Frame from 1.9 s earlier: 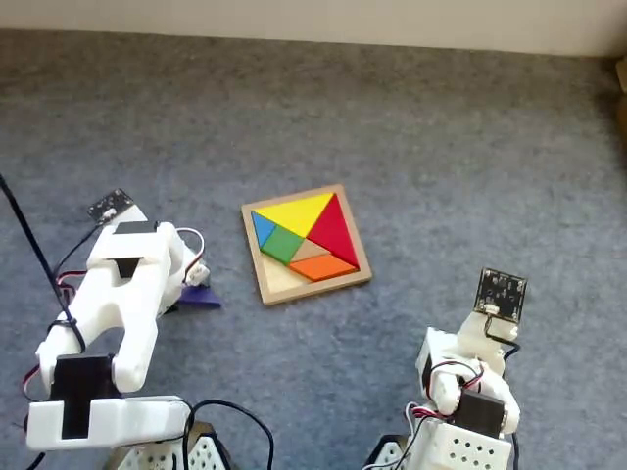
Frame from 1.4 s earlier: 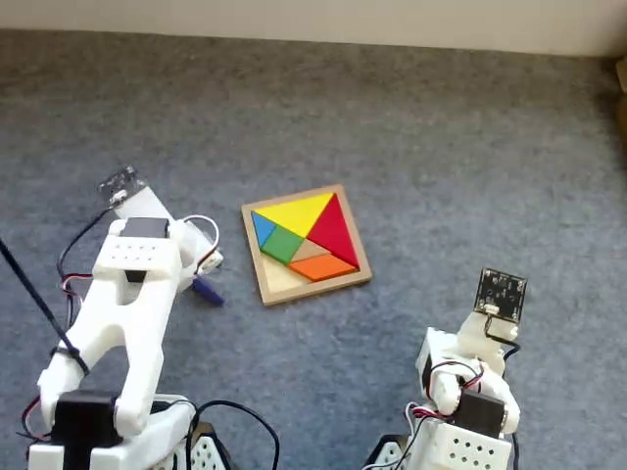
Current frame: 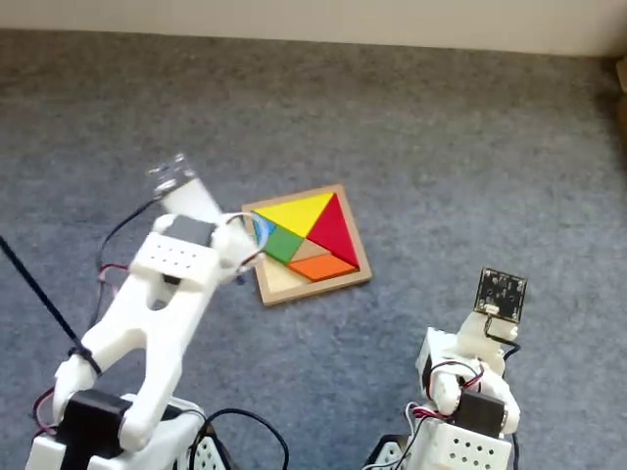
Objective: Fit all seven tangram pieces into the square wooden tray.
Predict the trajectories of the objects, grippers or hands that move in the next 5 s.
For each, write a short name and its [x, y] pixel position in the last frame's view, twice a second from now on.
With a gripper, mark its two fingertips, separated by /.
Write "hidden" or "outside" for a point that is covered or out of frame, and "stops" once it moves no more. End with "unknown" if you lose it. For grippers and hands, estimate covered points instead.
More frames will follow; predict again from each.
purple triangle tangram piece: [219, 267] hidden hidden hidden hidden [285, 255] [280, 270] [282, 276] stops
left gripper: [212, 272]/[230, 260] [233, 270]/[274, 252] [253, 267]/[317, 244] [274, 264]/[361, 236] [268, 247]/[355, 195] [271, 250]/[345, 189] [270, 258]/[340, 209] [267, 262]/[333, 226] [266, 260]/[335, 224] [265, 254]/[314, 232] [263, 246]/[294, 234]

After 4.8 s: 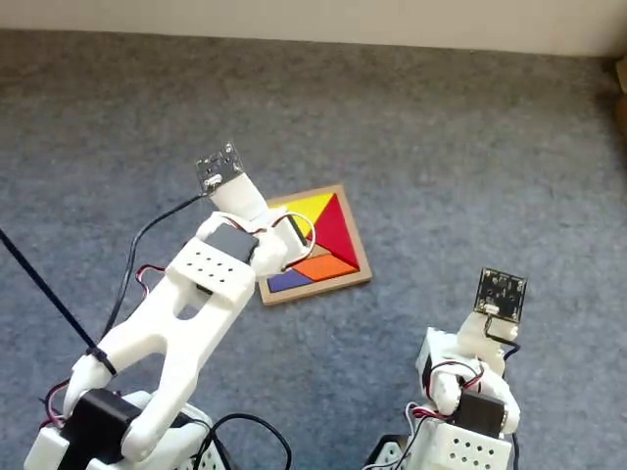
left gripper: [265, 251]/[301, 237] [260, 238]/[285, 229] [255, 225]/[268, 220] [253, 217]/[260, 216] [222, 209]/[228, 208] [184, 230]/[190, 229] [174, 259]/[181, 259] [158, 274]/[164, 274] [151, 280]/[157, 279] [167, 303]/[174, 302] [177, 328]/[184, 328]
right gripper: [470, 338]/[477, 340] [470, 338]/[477, 340] [470, 338]/[477, 340] [470, 338]/[477, 340] [425, 333]/[431, 332] [411, 332]/[418, 331] stops

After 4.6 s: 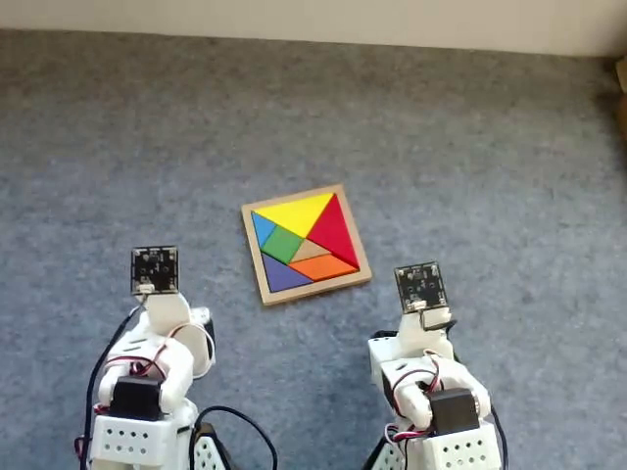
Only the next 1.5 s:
left gripper: [170, 308]/[177, 307] [177, 328]/[184, 328] stops

